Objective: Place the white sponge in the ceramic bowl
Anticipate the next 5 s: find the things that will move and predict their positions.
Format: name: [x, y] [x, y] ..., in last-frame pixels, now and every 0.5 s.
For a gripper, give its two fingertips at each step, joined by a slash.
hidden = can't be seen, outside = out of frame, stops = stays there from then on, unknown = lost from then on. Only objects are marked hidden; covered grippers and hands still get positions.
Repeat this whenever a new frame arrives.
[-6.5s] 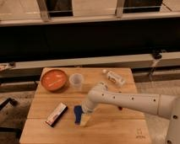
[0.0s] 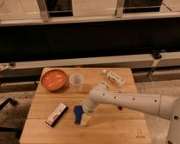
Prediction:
blue and white sponge: [79, 115] [79, 115] [79, 113] [80, 113] [78, 113] [75, 114] [71, 112] [66, 109] [62, 106] [57, 106] [51, 106]
robot's right gripper: [81, 133]/[80, 113] [81, 129]/[80, 117] [81, 124]/[81, 122] [81, 123]/[81, 122] [79, 123]/[79, 122] [76, 123]/[76, 122] [73, 121]/[73, 120] [66, 118]/[66, 117] [65, 114]/[65, 113] [60, 114]/[60, 112] [54, 114]/[54, 113]

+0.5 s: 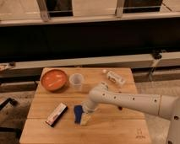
blue and white sponge: [79, 115] [79, 113] [80, 113] [78, 113] [75, 114] [71, 112] [66, 109] [62, 106] [57, 106] [51, 106] [46, 105]
robot's right gripper: [81, 129]/[80, 117] [81, 124]/[81, 122] [81, 123]/[81, 122] [79, 123]/[79, 122] [76, 123]/[76, 122] [73, 121]/[73, 120] [66, 118]/[66, 117] [65, 114]/[65, 113] [60, 114]/[60, 112] [54, 114]/[54, 113] [48, 114]/[48, 113]

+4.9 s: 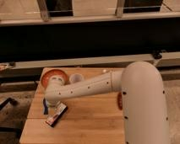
blue and white sponge: [47, 106] [44, 105] [45, 102] [45, 99] [43, 94] [40, 90] [41, 86] [42, 81] [45, 76] [48, 73] [51, 73]
robot's right gripper: [49, 114]/[49, 113] [47, 113]/[47, 112] [47, 111]/[47, 110] [49, 107]/[49, 106] [46, 103]/[46, 102] [43, 98]/[43, 97] [42, 94]/[43, 92] [46, 89]/[47, 88] [50, 84]/[50, 82] [53, 82]/[53, 81] [55, 81]/[55, 80]

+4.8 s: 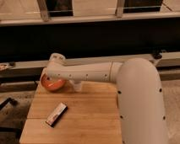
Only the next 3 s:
blue and white sponge: [49, 73] [52, 74] [55, 76] [54, 78] [53, 79] [53, 80] [57, 82]
robot's right gripper: [54, 81]/[54, 80] [57, 82]/[57, 81] [58, 83]/[58, 82] [57, 87]/[58, 83] [55, 92]/[58, 79] [54, 93]/[58, 77] [54, 94]/[57, 77]

